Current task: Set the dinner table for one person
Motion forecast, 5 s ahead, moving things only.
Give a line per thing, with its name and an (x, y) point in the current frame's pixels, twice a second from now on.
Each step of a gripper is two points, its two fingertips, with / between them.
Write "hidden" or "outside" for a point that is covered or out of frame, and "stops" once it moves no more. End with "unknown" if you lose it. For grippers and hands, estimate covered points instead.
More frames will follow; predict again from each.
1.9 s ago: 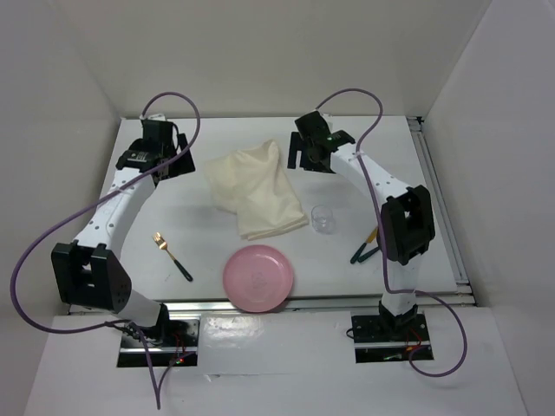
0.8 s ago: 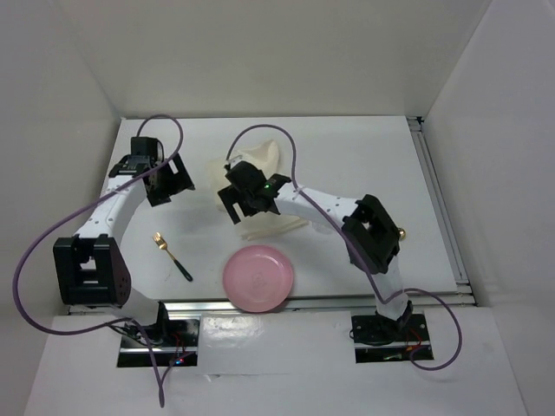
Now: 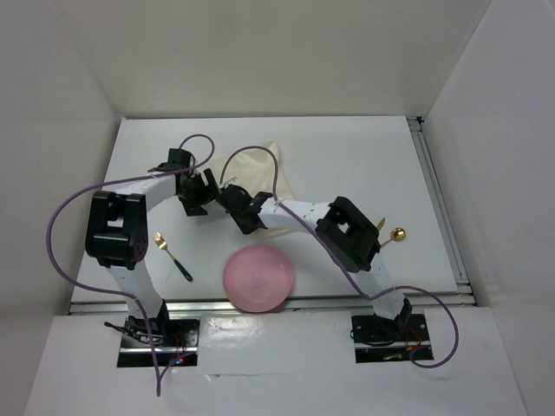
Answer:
cream cloth placemat: (256, 189) (256, 186) (254, 173) (248, 187) (247, 188) (248, 184) (252, 164) (253, 162) (243, 189) (241, 193) (241, 193)
robot's left gripper: (206, 213)/(224, 202) (224, 200)/(224, 200) (212, 153)/(212, 153) (188, 169)/(210, 157) (180, 182)/(197, 174) (190, 209)/(208, 197) (201, 154)/(201, 154) (186, 161)/(202, 150) (180, 175)/(198, 166) (186, 204)/(203, 195) (191, 215)/(207, 205)
robot's right gripper: (251, 226)/(252, 225) (255, 215)/(255, 215) (292, 157)/(292, 157) (302, 189)/(302, 189) (302, 191)/(302, 191) (301, 188)/(301, 188) (307, 147)/(307, 147) (308, 182)/(322, 186) (281, 164)/(300, 163) (249, 193)/(269, 184) (259, 187)/(261, 186)

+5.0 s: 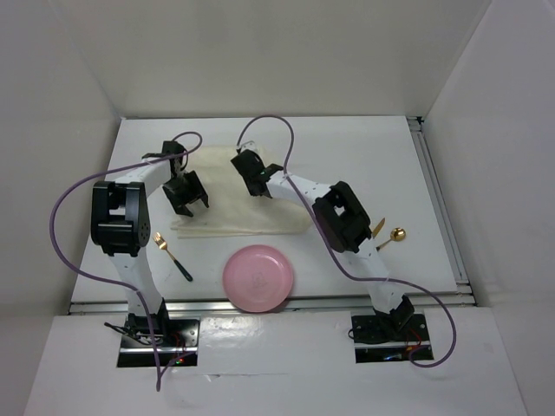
cream cloth placemat: (241, 193) (247, 191) (249, 191) (249, 191) (253, 190) (258, 189) stops
clear cup: hidden (323, 218) (323, 219) (326, 223) (330, 227) (331, 228) (331, 228) (331, 228) (332, 227) (331, 173) (316, 156)
robot's left gripper: (191, 215)/(207, 205) (191, 214)/(206, 206) (187, 209)/(203, 201) (185, 209)/(202, 201) (192, 220)/(209, 213) (201, 215)/(218, 209) (191, 192)/(214, 185) (230, 198)/(250, 193) (250, 203)/(269, 199) (246, 207)/(266, 204) (214, 208)/(235, 202)
robot's right gripper: (259, 187)/(261, 186) (284, 150)/(284, 150) (302, 150)/(322, 155) (295, 193)/(295, 193) (308, 212)/(308, 212) (315, 208)/(315, 208) (337, 168)/(358, 174) (332, 218)/(351, 224) (340, 229)/(340, 229) (336, 166)/(337, 166) (318, 151)/(319, 152)

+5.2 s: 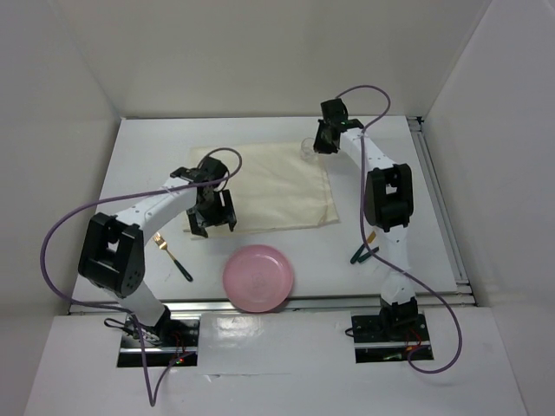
pink plate: (258, 278) (258, 278) (258, 278) (264, 265) (267, 196) (258, 179) (262, 179) (262, 179) (267, 183) stops
robot's left gripper: (207, 235)/(231, 229) (207, 255)/(234, 249) (208, 273)/(233, 268) (233, 270)/(233, 270) (236, 203)/(236, 203) (231, 188)/(231, 188) (228, 188)/(246, 180) (211, 190)/(232, 181) (193, 225)/(215, 216) (164, 257)/(182, 242) (175, 273)/(182, 266)
robot's right gripper: (317, 151)/(318, 151) (300, 146)/(320, 151) (314, 130)/(338, 138) (325, 149)/(350, 157) (331, 180)/(354, 189) (323, 208)/(346, 217) (319, 209)/(341, 218) (325, 215)/(328, 217) (330, 228)/(330, 228) (325, 212)/(348, 221) (326, 199)/(350, 207)

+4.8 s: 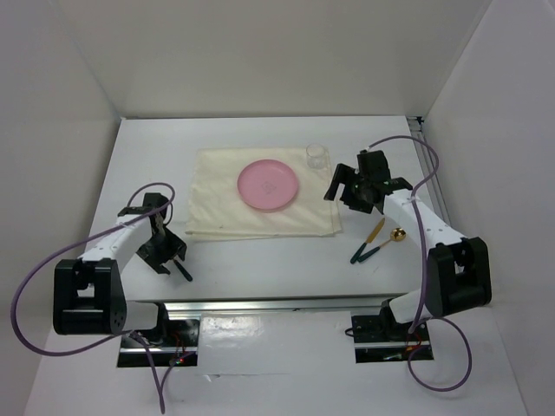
gold fork with green handle: (173, 257) (169, 237) (197, 211) (216, 196) stops
gold knife with green handle: (368, 241) (368, 241) (368, 241) (368, 241) (368, 241) (359, 230) (342, 197) (317, 201) (312, 202) stops
robot's left gripper: (167, 272)/(181, 259) (173, 258)/(176, 255) (206, 204)/(210, 204) (206, 205)/(223, 205) (198, 184)/(222, 181) (199, 188)/(224, 186) (198, 195)/(222, 192) (197, 200)/(221, 197) (198, 201)/(222, 199) (202, 202)/(227, 200) (208, 202)/(232, 201)
robot's right gripper: (326, 197)/(349, 206) (326, 199)/(350, 208) (343, 209)/(365, 218) (354, 231)/(373, 241) (351, 241)/(368, 251) (356, 243)/(359, 245) (332, 204)/(335, 205) (311, 212)/(314, 212) (305, 211)/(313, 212) (333, 199)/(352, 208) (358, 248)/(374, 262)

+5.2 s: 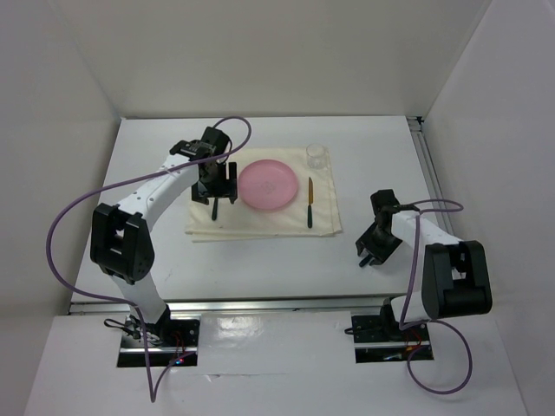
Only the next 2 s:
gold spoon with green handle: (383, 246) (368, 227) (330, 197) (321, 201) (321, 201)
robot's right gripper: (360, 253)/(371, 263) (359, 237)/(363, 240) (323, 215)/(328, 215) (315, 215)/(326, 217) (330, 181)/(355, 189)

